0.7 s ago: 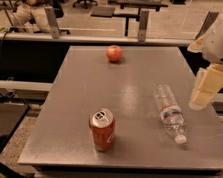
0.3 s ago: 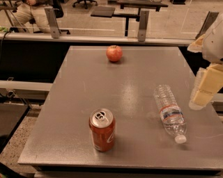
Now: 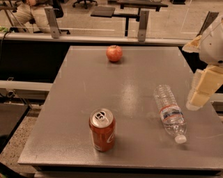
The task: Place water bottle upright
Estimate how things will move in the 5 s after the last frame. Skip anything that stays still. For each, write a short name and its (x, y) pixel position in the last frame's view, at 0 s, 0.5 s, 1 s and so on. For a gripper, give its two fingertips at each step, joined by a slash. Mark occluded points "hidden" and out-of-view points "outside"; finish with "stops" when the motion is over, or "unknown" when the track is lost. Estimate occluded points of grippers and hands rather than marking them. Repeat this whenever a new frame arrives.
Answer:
clear plastic water bottle: (170, 111) (170, 111) (170, 111) (170, 111) (170, 111) (170, 111) (170, 111) (169, 110) (167, 108) (163, 101) (156, 87)
robot gripper: (183, 49)/(190, 108) (169, 53)/(189, 111) (157, 59)/(193, 115) (149, 68)/(199, 117) (145, 79)/(204, 117) (142, 88)/(203, 121) (141, 97)/(199, 123) (143, 103)/(193, 123) (148, 105)/(183, 119) (149, 100)/(173, 112) (144, 83)/(163, 98)

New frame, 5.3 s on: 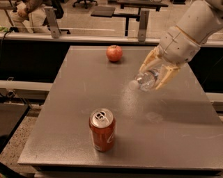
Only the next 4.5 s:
clear plastic water bottle: (151, 78) (145, 72) (142, 69) (140, 66) (138, 64) (136, 67) (134, 71) (133, 73) (133, 75) (133, 75)
robot gripper: (140, 71)/(156, 89) (136, 63)/(145, 80) (134, 58)/(138, 74) (135, 56)/(135, 70) (135, 54)/(131, 65) (135, 58)/(130, 68) (134, 62)/(129, 71) (134, 63)/(129, 73) (134, 65)/(129, 75) (134, 65)/(129, 78)

